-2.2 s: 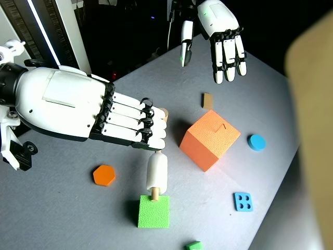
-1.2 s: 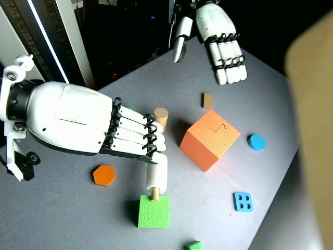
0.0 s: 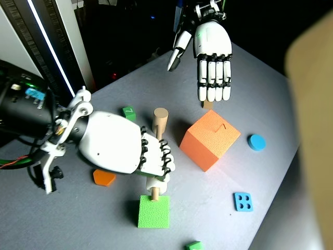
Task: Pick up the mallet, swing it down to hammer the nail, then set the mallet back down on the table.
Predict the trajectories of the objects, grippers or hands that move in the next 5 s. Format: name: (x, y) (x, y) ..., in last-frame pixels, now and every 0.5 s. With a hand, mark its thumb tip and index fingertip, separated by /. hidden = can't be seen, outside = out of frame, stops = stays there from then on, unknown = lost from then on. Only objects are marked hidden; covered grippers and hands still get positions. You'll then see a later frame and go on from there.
wooden mallet with white grip: (158, 157) (158, 157) (158, 157) (158, 157) (158, 157) (158, 158) (160, 158) (161, 158) (160, 158) (155, 157) (151, 153)
left robot hand: (139, 138)/(168, 148) (148, 147)/(183, 154) (149, 152)/(189, 158) (147, 156)/(184, 162) (147, 157)/(182, 162) (148, 158)/(180, 161) (149, 159)/(178, 161) (150, 159)/(175, 161) (149, 159)/(171, 161) (147, 159)/(162, 160) (144, 156)/(157, 158)
right robot hand: (169, 70)/(202, 101) (170, 76)/(203, 106) (172, 83)/(204, 113) (172, 87)/(204, 118) (172, 89)/(203, 120) stops

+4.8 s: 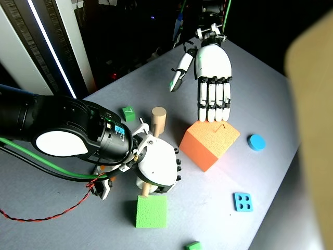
wooden mallet with white grip: (152, 155) (149, 150) (137, 147) (138, 148) (142, 150) (149, 146) (159, 143) (185, 140) (193, 144) (196, 146) (178, 158)
left robot hand: (145, 158)/(158, 159) (143, 154)/(155, 156) (130, 150)/(144, 152) (129, 151)/(147, 154) (132, 153)/(153, 157) (138, 150)/(161, 154) (147, 145)/(170, 150) (171, 141)/(193, 148) (179, 144)/(200, 153) (182, 146)/(203, 155) (168, 158)/(186, 165)

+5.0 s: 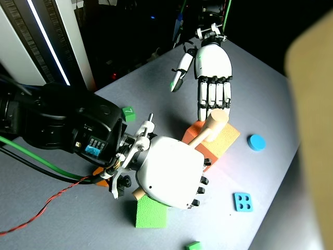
wooden mallet with white grip: (178, 158) (195, 152) (183, 159) (176, 151) (148, 143) (145, 140) (150, 144) (147, 158) (145, 164) stops
left robot hand: (168, 158)/(186, 165) (182, 152)/(202, 160) (172, 159)/(190, 166) (164, 152)/(184, 159) (139, 145)/(156, 150) (136, 143)/(152, 147) (142, 145)/(159, 149) (141, 150)/(167, 154) (132, 145)/(162, 151) (118, 133)/(148, 145) (107, 124)/(136, 140)
right robot hand: (172, 92)/(202, 121) (173, 92)/(203, 121) (172, 92)/(202, 121) (172, 91)/(202, 121) (173, 91)/(203, 121) (176, 89)/(206, 120) (183, 84)/(216, 115) (176, 74)/(207, 107) (172, 71)/(201, 104) (169, 71)/(197, 105) (167, 71)/(193, 105)

